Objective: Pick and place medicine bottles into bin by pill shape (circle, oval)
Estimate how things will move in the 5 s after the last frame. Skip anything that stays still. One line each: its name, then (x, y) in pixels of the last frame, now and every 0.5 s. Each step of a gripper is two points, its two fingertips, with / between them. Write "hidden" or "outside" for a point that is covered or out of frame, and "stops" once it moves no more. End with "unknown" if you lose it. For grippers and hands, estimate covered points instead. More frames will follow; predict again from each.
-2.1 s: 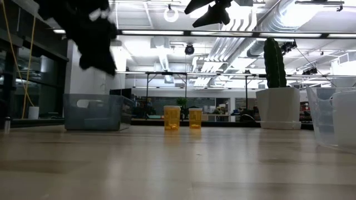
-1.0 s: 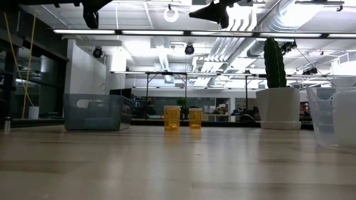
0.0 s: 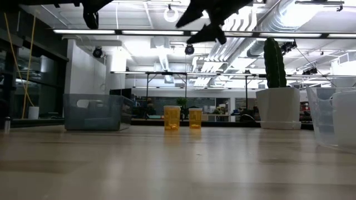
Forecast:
amber pill bottle with white cap: (172, 118) (172, 118) (172, 118) (172, 118) (172, 118) (174, 112) (186, 81) (203, 31) (200, 14) (209, 10) hidden
robot's left gripper: outside outside outside outside outside outside outside (122, 1)/outside stops
robot's right gripper: (176, 27)/(186, 42) (163, 82)/(178, 87) (162, 101)/(178, 104) (161, 103)/(177, 106) (160, 109)/(176, 111) (165, 110)/(176, 112) (188, 83)/(194, 85) (203, 13)/(207, 24) (201, 2)/(203, 14) outside/(239, 4) outside

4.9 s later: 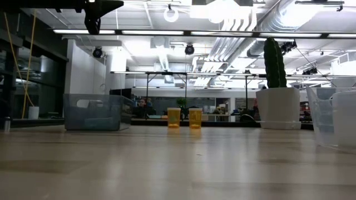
robot's right gripper: outside outside outside outside outside outside outside outside outside outside (352, 41)/(346, 63)

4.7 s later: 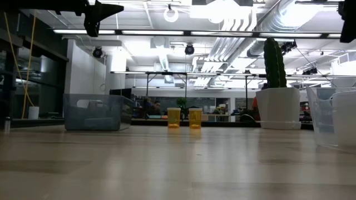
white medicine bottle: (349, 118) (349, 118) (349, 118) (349, 118) (351, 115) (338, 92) (240, 54) (176, 42) (161, 29) (159, 26) (157, 23)
robot's left gripper: (124, 8)/outside (124, 8)/outside (124, 9)/outside (124, 10)/outside (124, 11)/(122, 0) (124, 11)/(122, 0) (123, 9)/outside (133, 16)/(130, 5) (142, 29)/(140, 19) (156, 37)/(156, 24) (161, 30)/(158, 10)
robot's right gripper: (350, 15)/(348, 43) (344, 64)/(340, 81) outside/(336, 94) outside/(336, 100) (348, 113)/(335, 115) outside (237, 48)/(238, 52) (168, 38)/(169, 42) (161, 22)/(163, 27) (162, 22)/(163, 28) (157, 13)/(158, 20)

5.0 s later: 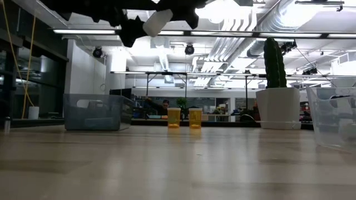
white medicine bottle: (157, 23) (155, 18) (146, 20) (119, 42) (95, 74) (96, 95) (98, 116) (98, 121) stops
robot's left gripper: (161, 30)/(158, 10) (160, 26)/(158, 12) (159, 23)/(158, 15) (121, 43)/(121, 39) (98, 95)/(101, 92) (98, 115)/(101, 113) (104, 103)/(110, 99) (132, 3)/outside outside outside outside
robot's right gripper: (157, 13)/(158, 20) (154, 9)/(156, 16) (152, 5)/(154, 14) (171, 3)/(179, 14) (179, 15)/(187, 24) (179, 15)/(187, 25) (180, 16)/(188, 25) (189, 48)/(201, 55) (188, 98)/(202, 101) (186, 110)/(201, 111) (187, 115)/(200, 116)

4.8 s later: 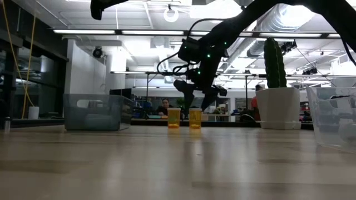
amber pill bottle with white cap: (195, 118) (198, 109) (201, 100) (209, 60) (215, 20) (264, 11) (340, 8) hidden hidden hidden hidden
robot's left gripper: outside outside outside (127, 7)/outside outside outside (148, 4)/outside (148, 7)/outside (148, 7)/outside (148, 6)/outside outside
robot's right gripper: (186, 110)/(200, 111) (188, 115)/(199, 116) (189, 111)/(199, 111) (198, 59)/(205, 63) (208, 4)/(212, 19) outside/(238, 18) outside outside outside (308, 34)/(313, 47) (196, 16)/(201, 35)

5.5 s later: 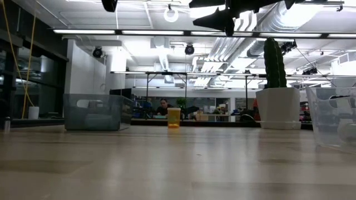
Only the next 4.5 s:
small clear vial: hidden hidden hidden hidden hidden hidden hidden (113, 6) (155, 3) (158, 3)
robot's left gripper: outside outside outside outside outside outside outside outside (150, 3)/outside (151, 4)/outside
robot's right gripper: (189, 7)/(192, 23) (189, 8)/(193, 24) (190, 13)/(194, 28) (191, 19)/(196, 33) (191, 20)/(197, 35) (192, 23)/(197, 36) (191, 19)/(196, 34) (189, 3)/(192, 23) outside/(190, 13) outside/(191, 10)

